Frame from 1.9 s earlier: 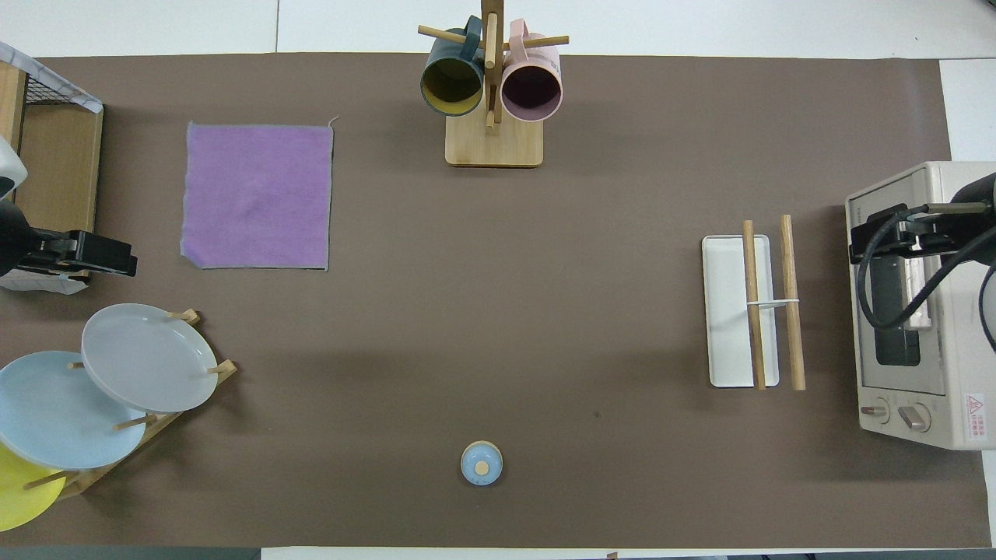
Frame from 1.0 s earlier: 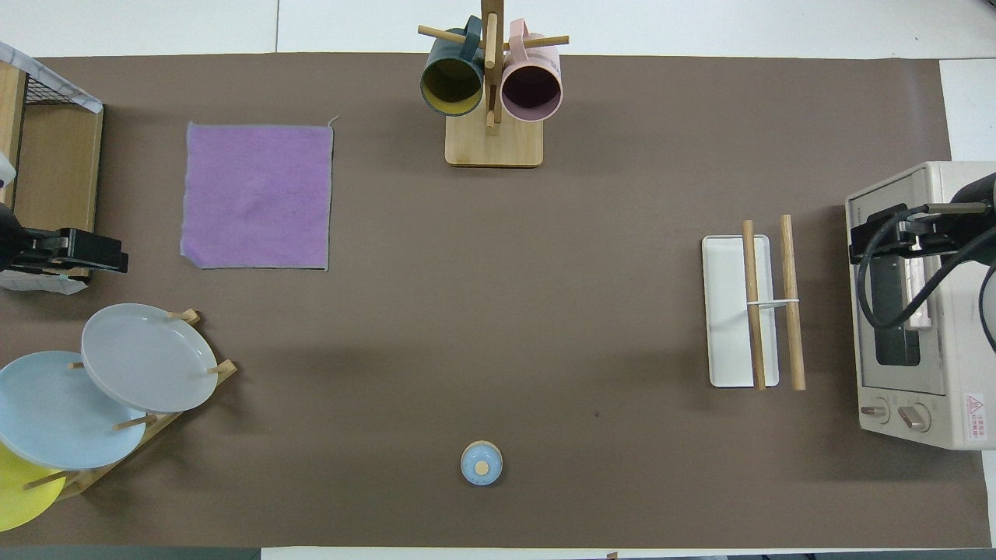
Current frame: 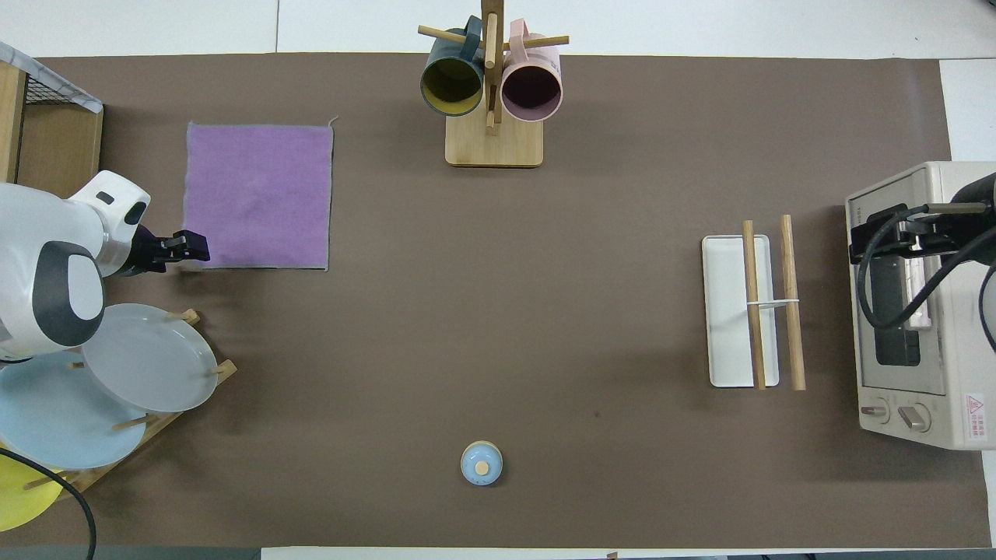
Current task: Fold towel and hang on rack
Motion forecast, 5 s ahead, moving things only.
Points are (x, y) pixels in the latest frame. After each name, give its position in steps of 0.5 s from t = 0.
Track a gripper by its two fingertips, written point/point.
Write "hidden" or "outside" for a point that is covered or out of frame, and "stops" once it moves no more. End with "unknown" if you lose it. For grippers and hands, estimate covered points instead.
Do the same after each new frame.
purple and grey towel: (258, 196) (258, 196) (258, 196) (258, 196) (258, 195) (274, 198) (299, 205) stops
robot's left gripper: (204, 252)/(162, 264) (198, 254)/(169, 263) (193, 256)/(179, 261) (187, 258)/(186, 259) (185, 253)/(184, 254) (225, 238)/(224, 238) (323, 270)/(322, 269) (334, 270)/(308, 261) (291, 238)/(235, 236) (290, 233)/(245, 239) (294, 237)/(257, 243)

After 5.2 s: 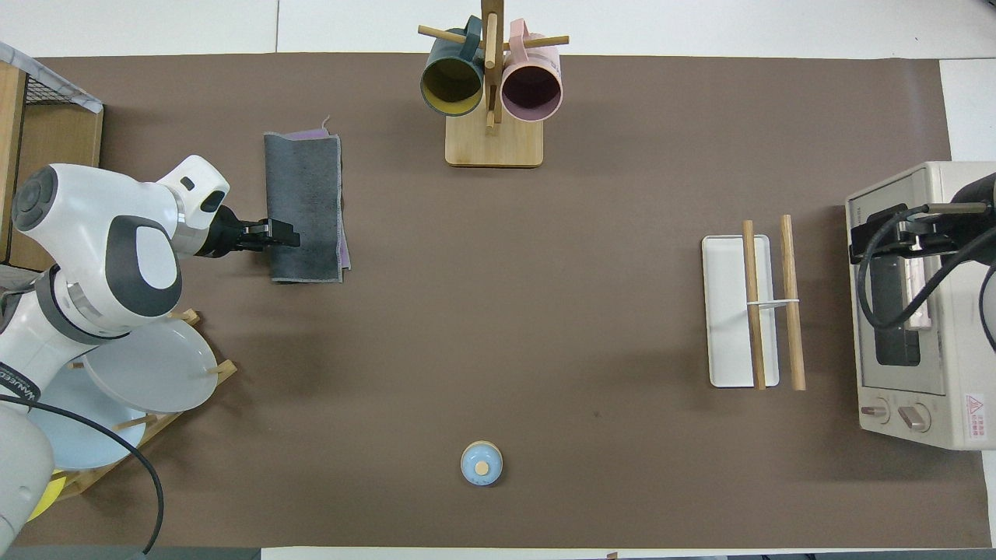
purple and grey towel: (307, 207) (307, 207) (307, 207) (306, 208) (300, 208) (309, 235) (358, 236) (391, 252) (420, 257) (430, 256) (431, 255)
robot's left gripper: (295, 238)/(260, 243) (297, 238)/(263, 243) (292, 241)/(277, 243) (285, 244)/(285, 244) (277, 223)/(276, 223) (297, 212)/(297, 213) (336, 217)/(335, 218) (367, 222)/(367, 223) (405, 228)/(405, 229) stops
robot's right gripper: (940, 254)/(855, 252) (940, 254)/(855, 252) (940, 254)/(855, 252) (940, 254)/(855, 252) (935, 257)/(849, 256) (789, 261)/(720, 248) (611, 290)/(573, 222) (500, 298)/(490, 215) (448, 301)/(441, 219) (449, 278)/(442, 195) (461, 261)/(453, 177)

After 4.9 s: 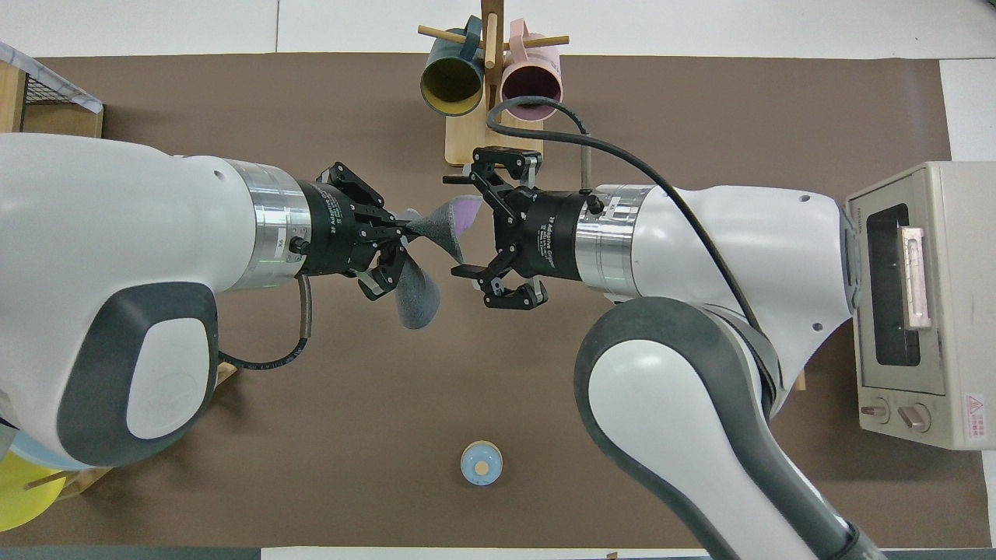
purple and grey towel: (431, 255) (430, 255) (430, 255) (431, 252) (434, 247) (494, 296) (625, 307) (694, 310) (755, 302) (779, 299) (782, 299)
robot's left gripper: (408, 228)/(408, 229) (408, 228)/(408, 229) (408, 227)/(408, 228) (408, 225)/(408, 227) (409, 222)/(413, 231) (385, 190)/(411, 264) (262, 160)/(261, 239) (178, 157)/(154, 228) (150, 208)/(82, 243) (137, 250)/(54, 256) (142, 256)/(62, 259)
robot's right gripper: (456, 265)/(448, 182) (450, 265)/(441, 181) (437, 251)/(425, 189) (437, 217)/(434, 206) (440, 210)/(440, 208) (493, 270)/(492, 268) (633, 296)/(632, 296) (761, 295)/(760, 295) (829, 292)/(827, 292) (849, 291)/(848, 292) (853, 293)/(852, 293)

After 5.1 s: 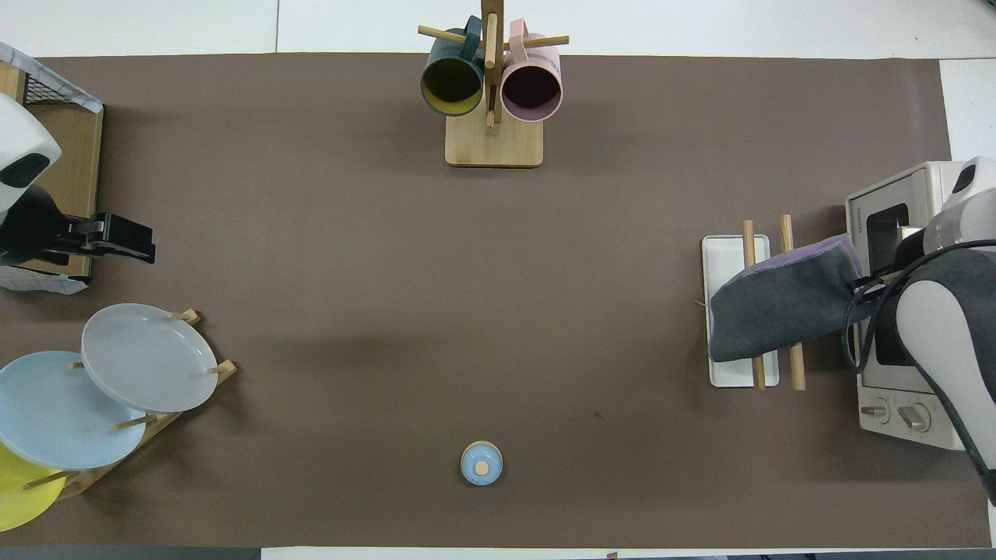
purple and grey towel: (783, 299) (786, 300) (786, 300) (786, 302) (774, 305) (761, 306) stops
robot's right gripper: (858, 290)/(857, 291) (858, 293)/(857, 294) (859, 295)/(858, 296) (866, 293)/(864, 294) (882, 285)/(850, 303) (893, 279)/(837, 312) (915, 256)/(844, 284) (899, 246)/(820, 257) (882, 247)/(801, 255) (891, 259)/(808, 262) (898, 257)/(814, 257)

